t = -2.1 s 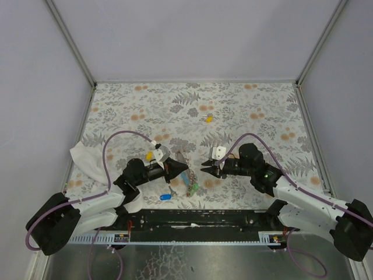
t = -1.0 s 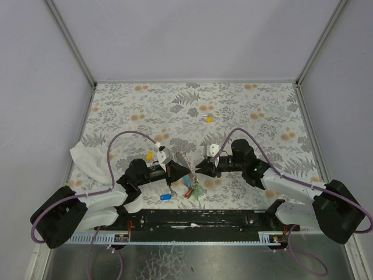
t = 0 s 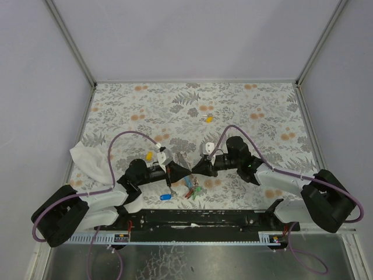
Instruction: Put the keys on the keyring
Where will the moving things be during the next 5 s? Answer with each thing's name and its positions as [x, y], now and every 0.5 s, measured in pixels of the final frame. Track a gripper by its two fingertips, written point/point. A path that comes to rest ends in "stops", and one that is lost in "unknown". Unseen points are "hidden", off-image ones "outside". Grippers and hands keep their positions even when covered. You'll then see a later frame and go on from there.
large metal keyring with blue handle: [187, 171] [188, 171] [188, 170] [191, 172] [193, 175] [193, 175] [192, 174] [192, 172] stops
robot's left gripper: [192, 171]/[192, 171] [189, 165]/[191, 172] [180, 158]/[185, 163] [184, 164]/[188, 170] [187, 170]/[190, 176] [188, 170]/[190, 176] [186, 164]/[189, 169] [182, 162]/[186, 166] [178, 160]/[182, 163] [172, 157]/[178, 159] [161, 154]/[168, 153]
robot's right gripper: [192, 172]/[191, 170] [193, 173]/[193, 173] [193, 172]/[193, 172] [196, 174]/[196, 174] [195, 172]/[195, 172] [196, 172]/[196, 172] [199, 176]/[199, 176] [201, 177]/[201, 177] [201, 174]/[201, 174] [201, 174]/[201, 174] [204, 177]/[204, 177]

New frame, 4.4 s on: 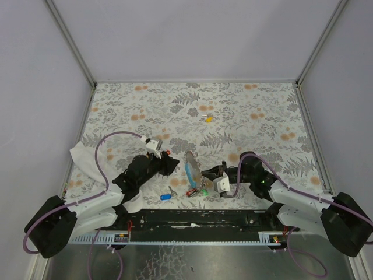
key with red tag: [167, 153] [167, 153] [167, 153] [167, 153] [166, 154] [163, 156] [168, 162] [176, 172] [175, 175] stops
robot's left gripper: [173, 158]/[179, 160] [163, 154]/[170, 154] [158, 153]/[164, 152] [159, 153]/[163, 152] [159, 154]/[162, 154] [156, 157]/[156, 157] [168, 160]/[168, 160] [173, 171]/[174, 171] [169, 167]/[174, 167] [170, 170]/[175, 169] [170, 172]/[172, 172]
robot's right gripper: [201, 173]/[201, 173] [204, 177]/[204, 177] [203, 177]/[203, 177] [203, 178]/[203, 178] [203, 178]/[203, 178] stops

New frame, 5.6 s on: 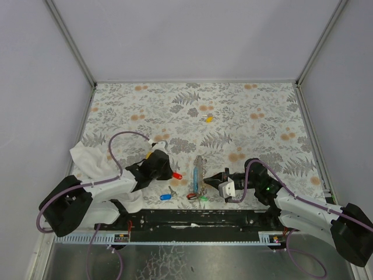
key with red tag: [175, 175] [183, 170] [193, 171] [195, 174] [196, 176] [197, 178] [197, 181] [198, 183] stops
robot's left gripper: [173, 172]/[173, 172] [181, 166]/[181, 166] [193, 169]/[193, 169] [196, 177]/[196, 177] [199, 177]/[200, 177] [199, 177]/[199, 177] [199, 177]/[199, 177] [199, 180]/[199, 180] stops

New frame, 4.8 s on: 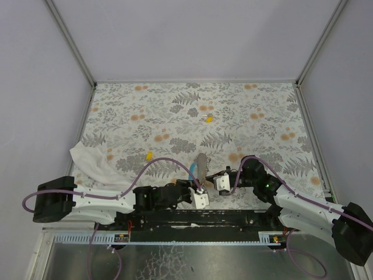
large metal keyring with blue handle: [199, 170] [199, 170] [199, 170] [199, 170] [199, 170] [199, 170] [199, 170] [200, 170] [205, 167] [212, 164] [212, 163]
key with red tag: [199, 185] [199, 185] [199, 185] [199, 185] [199, 184] [198, 182] [199, 182] [197, 179] [190, 183] hidden hidden
robot's left gripper: [199, 181]/[199, 181] [200, 180]/[200, 180] [200, 181]/[200, 181] [200, 180]/[200, 181] [202, 179]/[202, 179] [201, 177]/[201, 177] [202, 183]/[202, 183] [199, 176]/[199, 176] [187, 181]/[187, 181] [180, 175]/[180, 175] [182, 168]/[183, 168]
robot's right gripper: [205, 178]/[205, 178] [205, 178]/[205, 178] [205, 179]/[205, 179] [205, 179]/[205, 179] [205, 178]/[205, 178] [205, 177]/[205, 177] [205, 176]/[205, 176] [206, 172]/[206, 172] [212, 165]/[212, 165] [215, 162]/[215, 162] [215, 163]/[215, 163]

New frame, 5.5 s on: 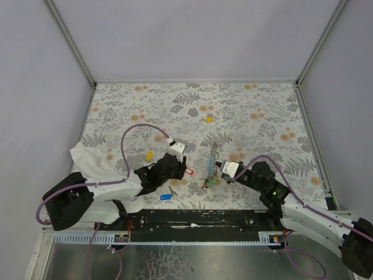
large metal keyring with blue handle: [213, 163] [213, 163] [213, 163] [213, 163] [213, 163] [213, 163] [212, 164] [211, 167] [209, 169] stops
key with red tag: [189, 170] [189, 170] [189, 170] [189, 170] [189, 170] [189, 170] [182, 166] [188, 172] [196, 178] [197, 181] [197, 183]
robot's left gripper: [182, 165]/[186, 166] [177, 165]/[181, 167] [178, 163]/[183, 164] [182, 165]/[185, 165] [183, 167]/[185, 167] [184, 168]/[184, 168] [182, 162]/[183, 162] [189, 169]/[189, 169] [197, 175]/[197, 175] [201, 178]/[201, 178] [201, 178]/[201, 179]
robot's right gripper: [215, 162]/[215, 162] [215, 162]/[215, 162] [215, 162]/[215, 162] [215, 163]/[215, 163] [215, 163]/[215, 163] [214, 163]/[214, 163] [214, 164]/[214, 164] [210, 170]/[210, 170] [207, 174]/[207, 174] stops

